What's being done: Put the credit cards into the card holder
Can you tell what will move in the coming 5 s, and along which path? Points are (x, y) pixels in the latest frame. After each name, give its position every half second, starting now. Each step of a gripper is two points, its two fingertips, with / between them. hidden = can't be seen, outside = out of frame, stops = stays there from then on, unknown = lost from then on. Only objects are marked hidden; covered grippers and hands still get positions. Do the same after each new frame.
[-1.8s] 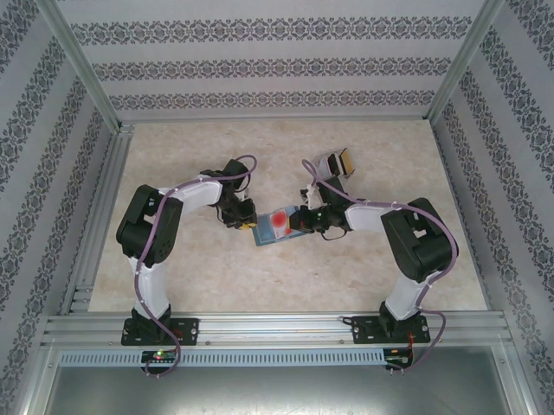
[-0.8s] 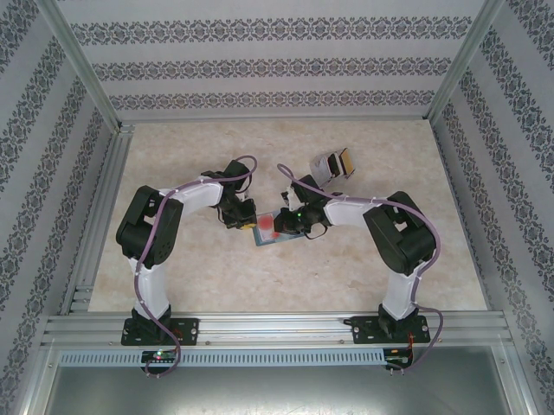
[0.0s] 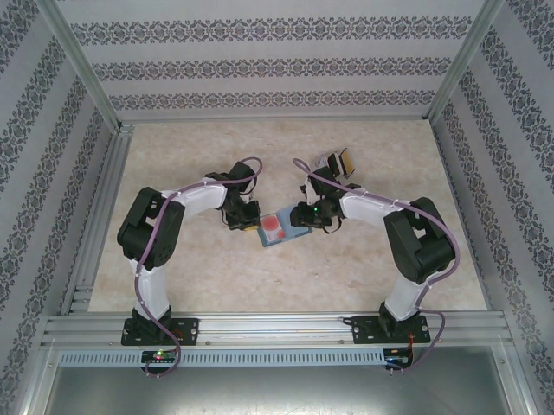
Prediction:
teal card holder: (284, 226) (281, 226) (277, 225) (274, 219) (269, 219) stops
robot's left gripper: (255, 228)/(257, 227) (262, 202)/(265, 200) (261, 220)/(262, 219) (266, 239)/(267, 239) (283, 235)/(285, 235) (277, 209)/(278, 209) (259, 162)/(262, 161) (256, 155)/(260, 154) (254, 166)/(257, 165) stops
robot's right gripper: (293, 223)/(303, 224) (295, 229)/(303, 230) (296, 236)/(303, 237) (278, 208)/(285, 209) (282, 197)/(290, 199) (307, 168)/(316, 169) (343, 158)/(354, 160) (358, 158)/(371, 162) (351, 154)/(364, 157) (341, 161)/(354, 162) (347, 165)/(360, 165)

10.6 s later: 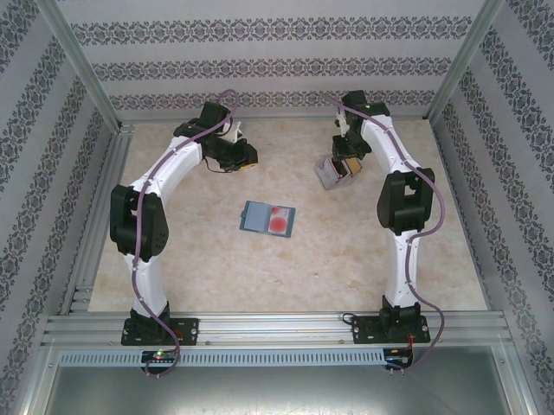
gold credit card: (352, 161) (352, 161) (352, 161) (350, 162) (346, 163) (343, 163) (342, 163) (341, 164) (340, 164) stops
robot's right gripper: (341, 159)/(351, 158) (336, 164)/(346, 164) (356, 153)/(368, 155) (347, 161)/(357, 163) (341, 162)/(351, 164) (339, 160)/(349, 161) (335, 163)/(346, 165) (332, 164)/(342, 166) (332, 162)/(343, 163) (334, 159)/(343, 160) (336, 157)/(345, 158)

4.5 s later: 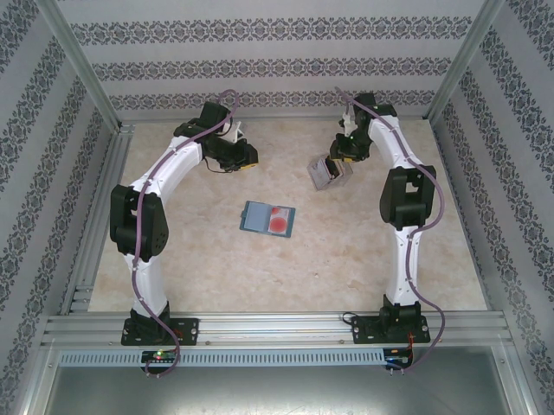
robot's right gripper: (334, 159)/(343, 160) (336, 157)/(345, 158) (334, 163)/(344, 165) (332, 161)/(341, 162) (335, 160)/(339, 161) (334, 160)/(338, 160) (333, 159)/(335, 160) (334, 159)/(340, 161) (327, 160)/(338, 162) (323, 163)/(336, 165) (323, 163)/(333, 164)

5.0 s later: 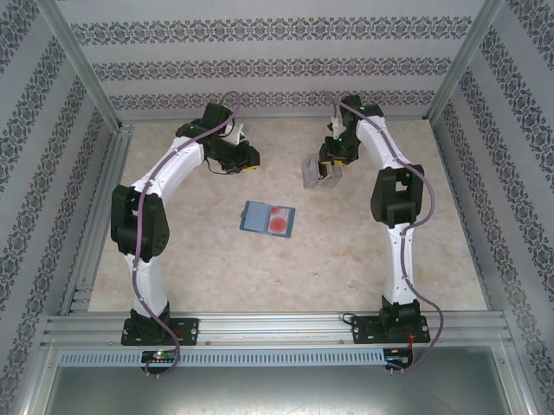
robot's right gripper: (323, 163)/(333, 164) (325, 162)/(330, 163) (330, 158)/(331, 158) (330, 163)/(333, 164) (333, 165)/(338, 167) (336, 162)/(339, 165) stops

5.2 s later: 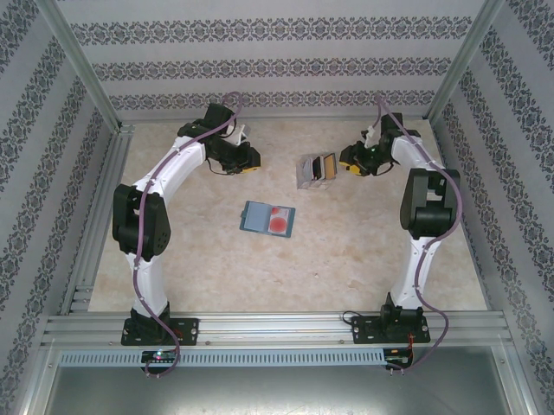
clear stand with cards: (316, 171) (316, 171) (317, 171) (320, 172) (322, 172) (323, 172) (323, 172) (324, 172) (326, 171) stops
gold credit card: (330, 166) (330, 166) (331, 167) (335, 167) (338, 167) (338, 167) (338, 167) (338, 167) (339, 167) stops
robot's left gripper: (256, 168)/(261, 167) (256, 169)/(260, 167) (256, 169)/(260, 167) (256, 168)/(260, 167) (256, 169)/(260, 167) (256, 168)/(261, 167) (266, 172)/(272, 170) (300, 173)/(309, 170) stops

